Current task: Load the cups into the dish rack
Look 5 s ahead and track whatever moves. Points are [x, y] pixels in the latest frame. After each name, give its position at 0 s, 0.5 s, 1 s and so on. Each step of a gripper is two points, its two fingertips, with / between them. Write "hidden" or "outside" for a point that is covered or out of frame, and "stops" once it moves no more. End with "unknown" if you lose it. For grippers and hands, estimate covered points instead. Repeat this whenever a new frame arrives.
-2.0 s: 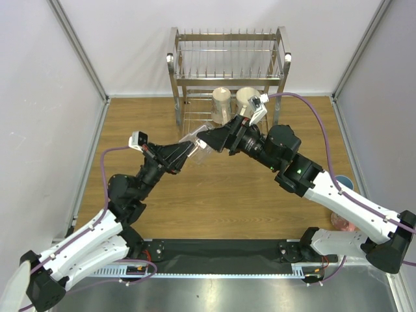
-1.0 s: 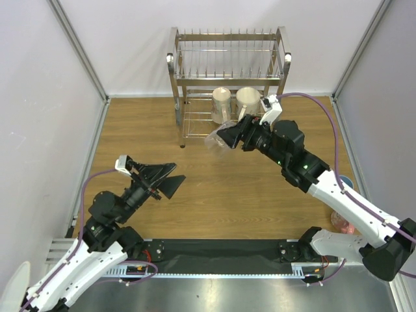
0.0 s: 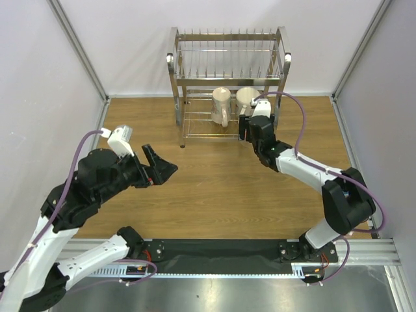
robot's left gripper: [156, 169]/[176, 166] [143, 174]/[167, 173] [145, 170]/[169, 171] [144, 169]/[169, 172] [144, 168]/[169, 172] [147, 167]/[171, 172] [148, 168]/[172, 171] [151, 167]/[175, 169] [152, 169]/[175, 169] [153, 168]/[176, 167] [156, 168]/[177, 166]
robot's right gripper: [244, 127]/[262, 126] [246, 122]/[263, 121] [249, 116]/[266, 116] [247, 115]/[264, 115] [248, 115]/[265, 115] [249, 117]/[265, 117] [249, 117]/[265, 117] [244, 119]/[264, 118] [245, 123]/[265, 121] [243, 120]/[265, 119] [254, 141]/[277, 143]

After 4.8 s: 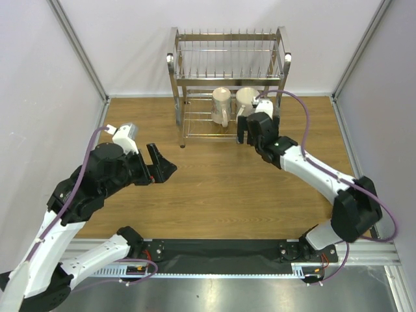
blue plastic cup: hidden [339, 188] [339, 188] [339, 188] [335, 187] [302, 151] [239, 126] [216, 111] [211, 107] [205, 112] [202, 115]
robot's left gripper: [154, 168]/[176, 166] [165, 165]/[185, 161] [183, 168]/[201, 168] [179, 177]/[196, 183] [173, 173]/[193, 178] [181, 157]/[198, 155] [188, 127]/[200, 124] [194, 118]/[207, 115] [194, 107]/[208, 106] [195, 106]/[206, 105] [196, 110]/[204, 109]
robot's right gripper: [243, 133]/[266, 133] [280, 148]/[302, 155] [315, 159]/[335, 172] [326, 164]/[344, 176] [324, 182]/[333, 189] [301, 144]/[301, 144] [240, 119]/[240, 119] [224, 101]/[224, 101] [220, 100]/[220, 100] [211, 106]/[211, 106] [211, 110]/[210, 110]

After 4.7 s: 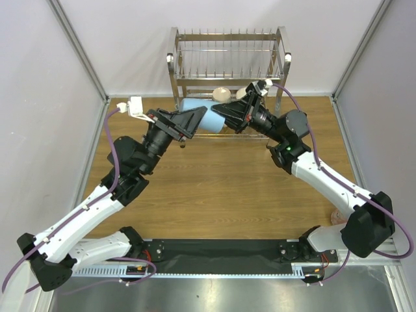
blue plastic cup: [203, 115] [201, 115] [200, 116] [205, 125] [202, 133] hidden hidden hidden hidden hidden hidden
robot's left gripper: [196, 108]/[205, 107] [197, 112]/[207, 112] [190, 104]/[205, 107] [198, 116]/[216, 120] [198, 127]/[215, 129] [198, 125]/[214, 127] [198, 116]/[215, 118] [197, 114]/[213, 115] [194, 115]/[209, 116] stops
robot's right gripper: [211, 108]/[211, 108] [212, 110]/[208, 121] [240, 119]/[244, 139] [266, 133]/[273, 153] [272, 136]/[281, 156] [278, 136]/[289, 156] stops

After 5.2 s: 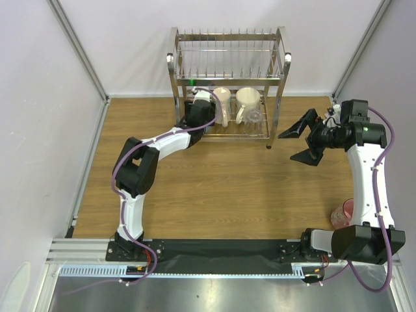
robot's left gripper: [193, 115]/[208, 115] [194, 124]/[211, 126] [192, 124]/[211, 127] [191, 125]/[212, 127] [194, 139]/[216, 141] [184, 152]/[206, 152] [193, 172]/[210, 171] [192, 177]/[206, 176] [192, 175]/[204, 176] [189, 176]/[200, 177] [185, 177]/[197, 178]
robot's right gripper: [280, 137]/[291, 156] [277, 138]/[289, 157] [278, 136]/[290, 155] [277, 136]/[289, 154] [277, 138]/[291, 157] [304, 142]/[320, 162] [334, 154]/[349, 173] [346, 179]/[360, 196] [346, 191]/[357, 202] [339, 203]/[345, 213] [341, 207]/[341, 209]

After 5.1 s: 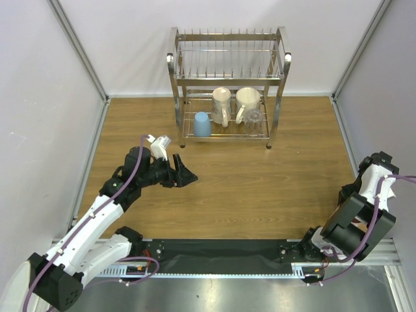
pink patterned mug: hidden [332, 159] [275, 137] [225, 121] [206, 124] [204, 125] [202, 126] [197, 122] [193, 113] [196, 71] [200, 43]
robot's left gripper: [184, 177]/[196, 177] [187, 167]/[201, 164] [192, 148]/[198, 140] [206, 147]/[207, 136] [205, 145]/[207, 135] [208, 145]/[210, 137] [210, 143]/[210, 142] [205, 143]/[206, 142] [199, 133]/[201, 132] [199, 93]/[202, 93] [198, 66]/[201, 66]
robot's right gripper: [340, 206]/[341, 209] [327, 147]/[327, 150] [280, 128]/[279, 130] [232, 109]/[231, 111] [213, 113]/[212, 116] [208, 117]/[207, 119] [207, 116]/[206, 119] [206, 107]/[202, 123] [209, 113]/[208, 132] [244, 132]/[248, 147] [261, 164]/[262, 165]

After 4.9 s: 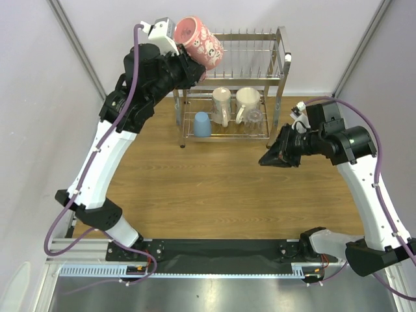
pink patterned mug: [199, 44] [209, 33] [203, 33] [200, 34] [201, 36] [202, 35] [202, 35] [201, 34] [201, 33] [201, 27] [186, 28]
robot's left gripper: [199, 67]/[202, 67] [205, 54]/[208, 54] [197, 51]/[201, 51] [199, 53]/[202, 52] [201, 55]/[204, 55] [201, 55]/[205, 54] [202, 55]/[205, 54] [201, 54]/[204, 54] [202, 53]/[205, 52] [202, 46]/[206, 45] [191, 57]/[195, 58]
robot's right gripper: [260, 162]/[261, 162] [266, 155]/[266, 155] [271, 149]/[272, 150] [276, 148]/[276, 148] [280, 146]/[280, 146] [282, 144]/[282, 144] [283, 143]/[283, 143] [283, 143]/[283, 143] [282, 143]/[282, 143] [282, 142]/[282, 142] [282, 138]/[283, 138]

